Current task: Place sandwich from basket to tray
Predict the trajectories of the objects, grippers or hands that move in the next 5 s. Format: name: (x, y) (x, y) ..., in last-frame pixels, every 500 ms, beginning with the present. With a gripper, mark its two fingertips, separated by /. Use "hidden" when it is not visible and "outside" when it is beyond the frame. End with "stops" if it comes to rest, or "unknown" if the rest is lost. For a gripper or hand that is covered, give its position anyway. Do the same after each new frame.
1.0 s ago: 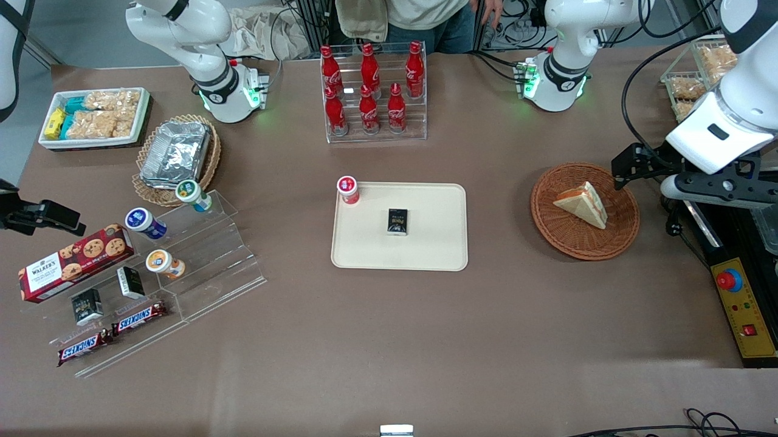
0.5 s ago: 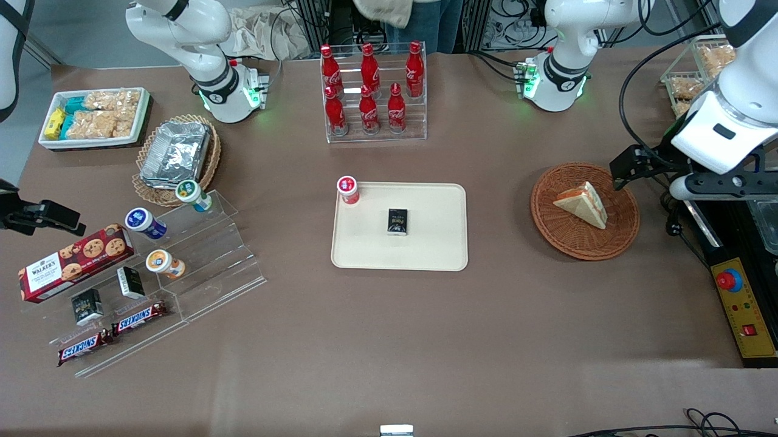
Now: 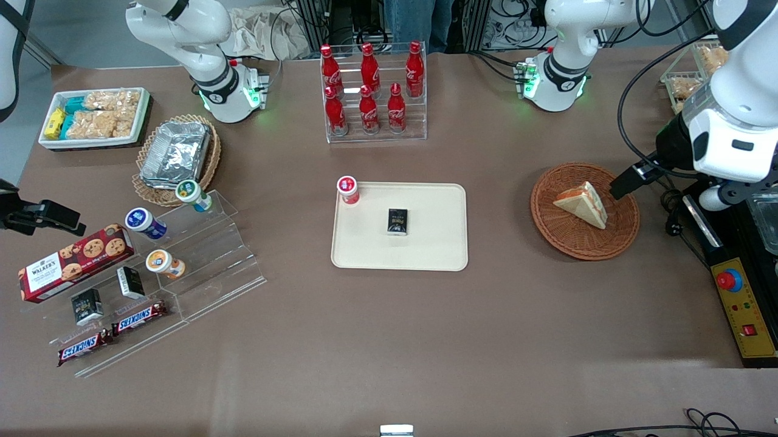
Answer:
triangular wrapped sandwich: (583, 204) (583, 204) (583, 204) (583, 204) (583, 204) (583, 204) (585, 205) (592, 207) (560, 202) (500, 204) (465, 213)
gripper: (615, 197)/(654, 174) (626, 197)/(656, 166) (631, 195)/(651, 164) (608, 197)/(623, 169) (591, 205)/(604, 179) (583, 209)/(595, 183) (576, 207)/(583, 192) (582, 210)/(589, 200) (562, 193)/(569, 189) (490, 178)/(499, 177) (452, 186)/(460, 187)

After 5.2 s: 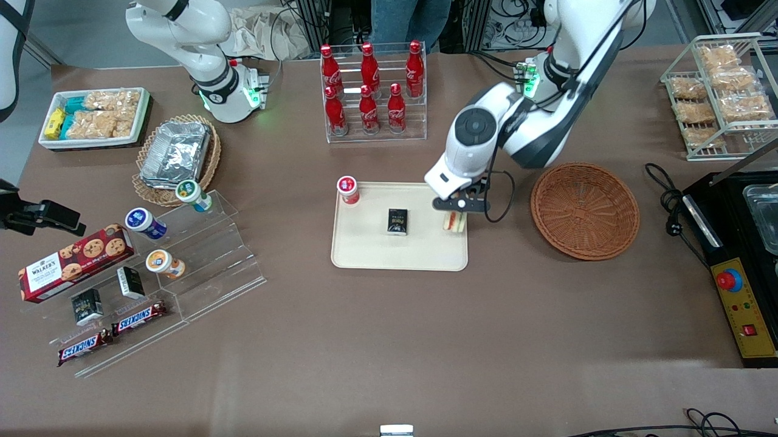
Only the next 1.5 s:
gripper: (454, 193)/(461, 194) (449, 204)/(456, 204) (445, 209)/(455, 209) (441, 213)/(473, 210)

